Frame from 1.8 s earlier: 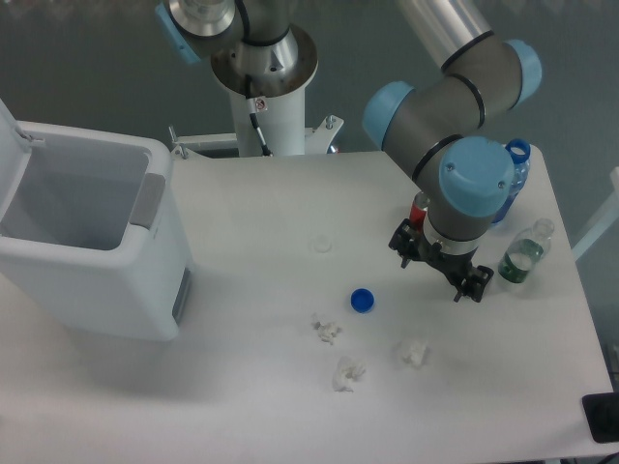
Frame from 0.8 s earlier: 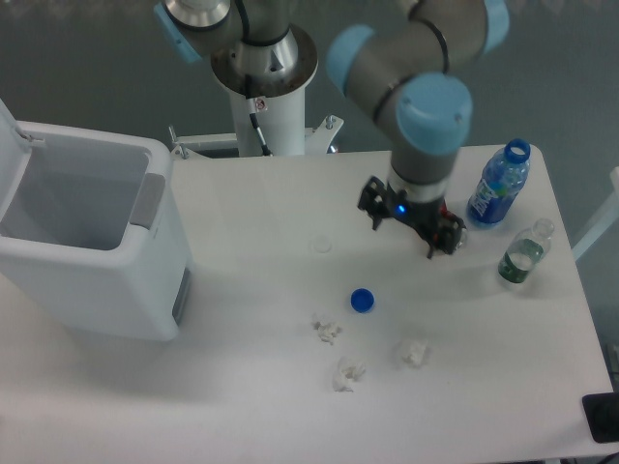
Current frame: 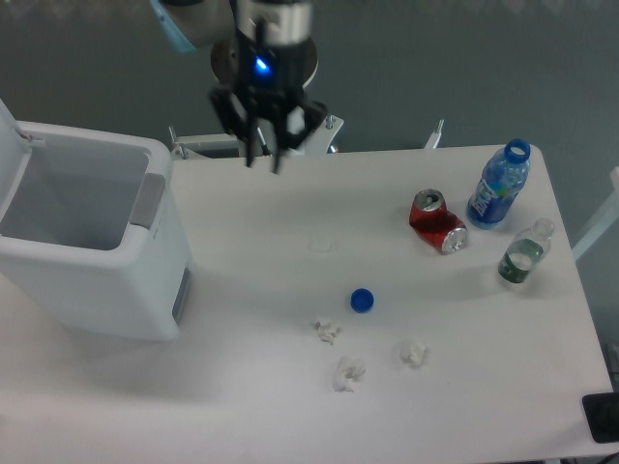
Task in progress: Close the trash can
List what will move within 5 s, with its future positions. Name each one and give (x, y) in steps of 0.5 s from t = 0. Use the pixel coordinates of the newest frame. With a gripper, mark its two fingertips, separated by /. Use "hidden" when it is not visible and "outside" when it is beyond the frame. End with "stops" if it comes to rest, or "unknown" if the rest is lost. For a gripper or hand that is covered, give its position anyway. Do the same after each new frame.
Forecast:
gripper: (273, 169)/(248, 163) (161, 112)/(156, 111) (43, 55)/(37, 52) outside outside outside outside outside outside outside outside

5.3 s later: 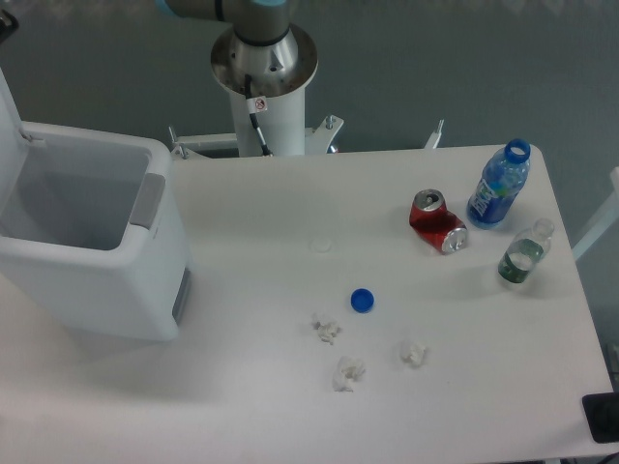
white trash can lid: (3, 146) (5, 143) (12, 148) (28, 161) (41, 170) (54, 180) (61, 185) (64, 189) stops
gripper: outside outside (14, 114)/(12, 114) (48, 131)/(46, 130) (75, 145)/(73, 145) (94, 170)/(92, 170) (104, 186)/(103, 185) (124, 193)/(123, 193) (125, 198)/(124, 198) (125, 199)/(124, 199) (125, 203)/(124, 203)

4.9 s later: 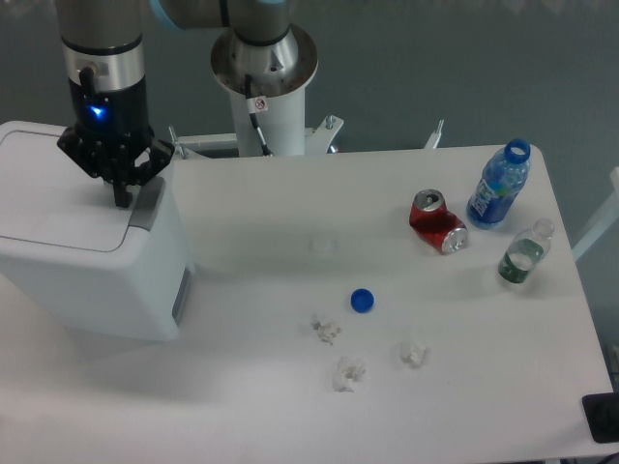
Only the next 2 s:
gripper: (126, 206)/(125, 205) (122, 189)/(112, 187) (180, 191)/(144, 188) (321, 212)/(253, 213) (423, 263)/(361, 259)

